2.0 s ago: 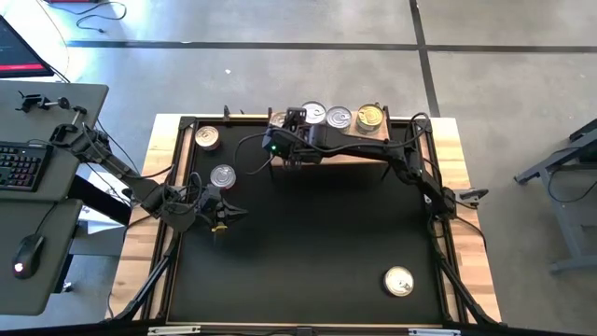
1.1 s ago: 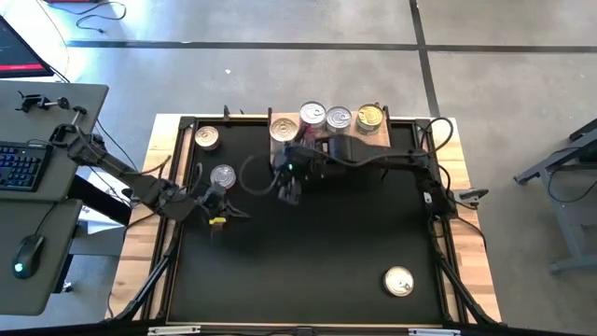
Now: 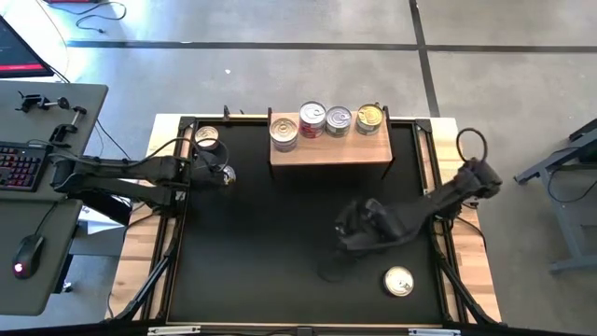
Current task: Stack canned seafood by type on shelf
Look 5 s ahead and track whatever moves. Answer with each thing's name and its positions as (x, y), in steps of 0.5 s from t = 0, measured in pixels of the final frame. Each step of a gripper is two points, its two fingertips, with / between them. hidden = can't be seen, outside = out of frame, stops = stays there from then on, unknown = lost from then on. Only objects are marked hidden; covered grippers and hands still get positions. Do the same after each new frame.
red can with silver lid: (223, 177) (223, 177) (230, 178) (247, 189) (280, 213) (302, 230) (309, 236) (312, 239) (313, 238) (310, 238) (310, 234)
left gripper: (224, 165)/(227, 191) (227, 165)/(229, 189) (234, 167)/(237, 191) (251, 178)/(253, 201) (280, 201)/(282, 226) (293, 222)/(296, 245) (283, 238)/(286, 256) (280, 249)/(284, 264) (289, 243)/(293, 257) (295, 237)/(300, 252) (296, 237)/(301, 252)
right gripper: (340, 242)/(336, 224) (337, 245)/(336, 224) (335, 243)/(334, 223) (338, 235)/(335, 215) (348, 217)/(342, 196) (349, 212)/(342, 192) (336, 230)/(330, 212) (324, 242)/(319, 224) (320, 245)/(314, 225) (316, 247)/(309, 225) (315, 244)/(307, 222)

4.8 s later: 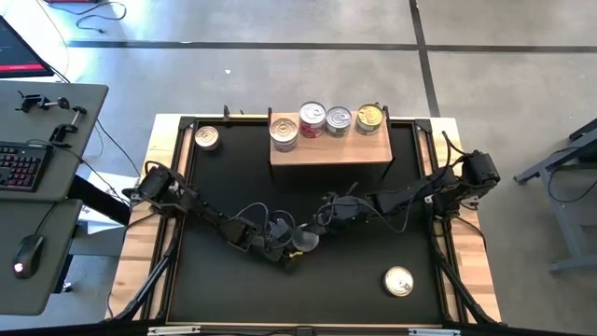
red can with silver lid: (306, 238) (315, 229) (323, 217) (324, 216) (325, 216) (325, 219) (321, 225) (319, 233) (318, 237) (312, 236) (311, 234)
left gripper: (297, 237)/(301, 252) (296, 236)/(300, 251) (298, 238)/(302, 251) (307, 227)/(309, 242) (315, 217)/(315, 235) (316, 218)/(315, 237) (315, 223)/(313, 240) (314, 224)/(312, 241) (304, 228)/(303, 243) (277, 239)/(280, 249) (265, 249)/(265, 254)
right gripper: (313, 245)/(304, 225) (317, 241)/(312, 217) (327, 230)/(323, 204) (328, 229)/(323, 204) (329, 228)/(324, 204) (329, 231)/(323, 207) (325, 235)/(319, 213) (324, 244)/(316, 221) (322, 247)/(315, 225) (314, 247)/(312, 225) (312, 246)/(310, 222)

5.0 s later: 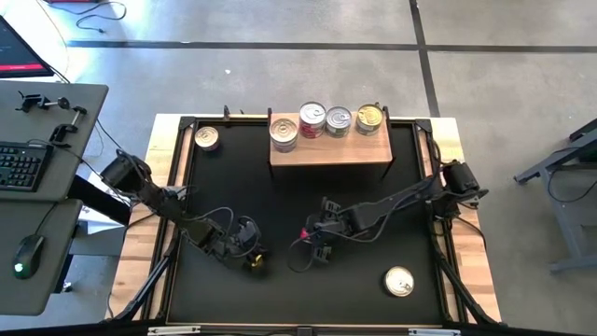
red can with silver lid: (311, 234) (303, 227) (309, 137) (311, 115) (311, 112) stops
left gripper: (265, 249)/(265, 254) (267, 244)/(267, 246) (264, 220)/(264, 222) (266, 216)/(266, 218) (270, 216)/(270, 218) stops
right gripper: (312, 246)/(310, 222) (304, 239)/(303, 215) (305, 148)/(314, 126) (307, 127)/(316, 105) (309, 124)/(316, 101) stops

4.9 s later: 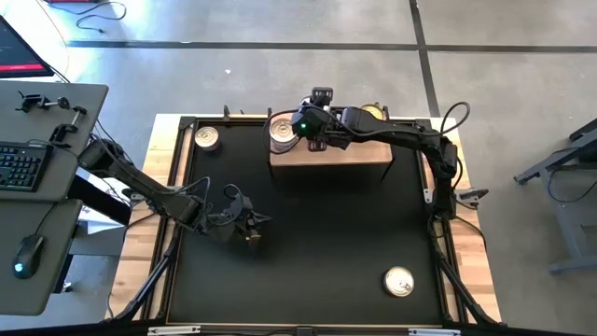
pale can with gold lid: (207, 138) (207, 138) (207, 138) (207, 138) hidden hidden hidden (224, 162) (229, 181) (254, 217) (259, 233)
left gripper: (271, 217)/(271, 219) (271, 217)/(271, 219) (271, 211)/(271, 213) (244, 166)/(247, 177) (218, 133)/(228, 153) (206, 127)/(220, 148) (210, 133)/(222, 153) (221, 145)/(229, 169) (232, 170)/(235, 193) (256, 205)/(254, 231) (260, 221)/(257, 245)
right gripper: (311, 126)/(318, 98) (308, 126)/(318, 98) (302, 130)/(323, 104) (303, 140)/(331, 116) (314, 171)/(333, 148) (323, 205)/(329, 183) (329, 211)/(333, 188) (334, 204)/(343, 180) (332, 197)/(346, 175) (292, 169)/(313, 147) (276, 152)/(298, 134)

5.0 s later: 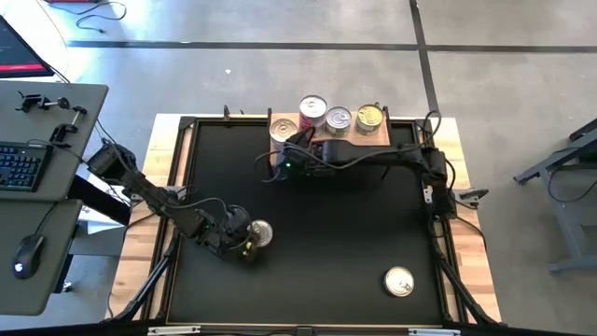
left gripper: (260, 221)/(257, 245) (257, 226)/(255, 237) (252, 224)/(251, 227) (247, 231)/(247, 233) (246, 238)/(245, 242) (256, 234)/(257, 245) (248, 236)/(249, 244) (247, 239)/(247, 244) (250, 241)/(252, 248) (259, 240)/(262, 249) (266, 239)/(269, 249)
right gripper: (276, 152)/(298, 134) (275, 144)/(299, 128) (273, 139)/(299, 123) (278, 161)/(300, 140) (314, 217)/(315, 195) (342, 241)/(340, 223) (318, 243)/(312, 227) (279, 237)/(273, 218) (272, 240)/(265, 218) (270, 244)/(262, 220) (274, 248)/(267, 224)

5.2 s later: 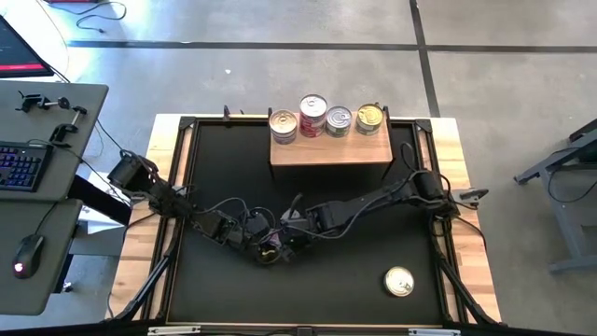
pale can with gold lid: (272, 238) (279, 235) (284, 236) (283, 234) (283, 232) (284, 230) (280, 139) (279, 119) (280, 116) stops
left gripper: (269, 239)/(271, 249) (270, 239)/(272, 249) (271, 239)/(273, 249) (271, 239)/(273, 249) (264, 238)/(265, 246) (257, 237)/(257, 244) (252, 220)/(252, 223) stops
right gripper: (276, 249)/(270, 226) (281, 247)/(278, 223) (284, 248)/(283, 224) (283, 246)/(282, 222) (283, 244)/(283, 220) (284, 242)/(284, 217) (276, 151)/(285, 129) (274, 130)/(285, 109) (276, 127)/(286, 105) stops

